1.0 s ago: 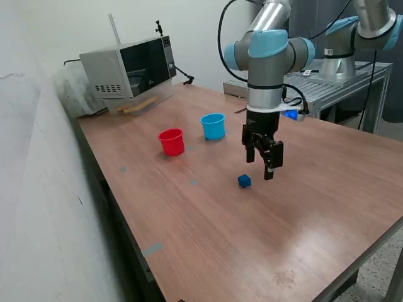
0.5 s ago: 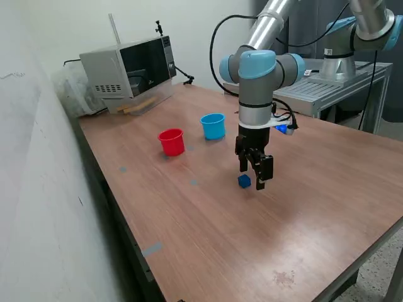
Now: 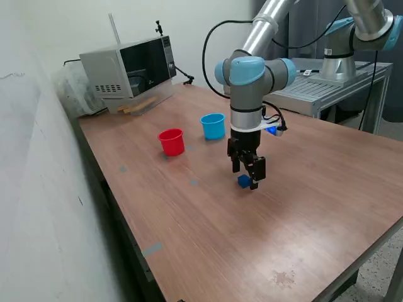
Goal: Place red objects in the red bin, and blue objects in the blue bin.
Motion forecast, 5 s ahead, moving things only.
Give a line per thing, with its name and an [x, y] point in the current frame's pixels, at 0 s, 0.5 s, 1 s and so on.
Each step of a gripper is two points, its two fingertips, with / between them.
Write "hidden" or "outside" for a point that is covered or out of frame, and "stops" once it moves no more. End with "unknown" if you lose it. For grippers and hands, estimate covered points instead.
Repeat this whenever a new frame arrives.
small blue cube: [244, 181] [244, 181] [241, 179] [235, 166] [220, 132] [208, 106] [213, 100] hidden hidden hidden hidden
gripper: [238, 173]/[255, 189] [246, 185]/[246, 185] [243, 183]/[243, 183] [239, 174]/[239, 174] [222, 135]/[222, 135] [208, 108]/[208, 108] [214, 101]/[214, 101] [220, 110]/[220, 110] [214, 113]/[214, 113] [206, 108]/[214, 113] [210, 101]/[224, 109]

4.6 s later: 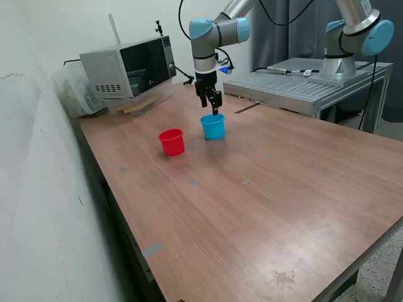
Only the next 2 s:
gripper: [204, 105]/[217, 113] [213, 97]/[228, 105] [242, 69]/[262, 76] [260, 25]/[282, 30] outside

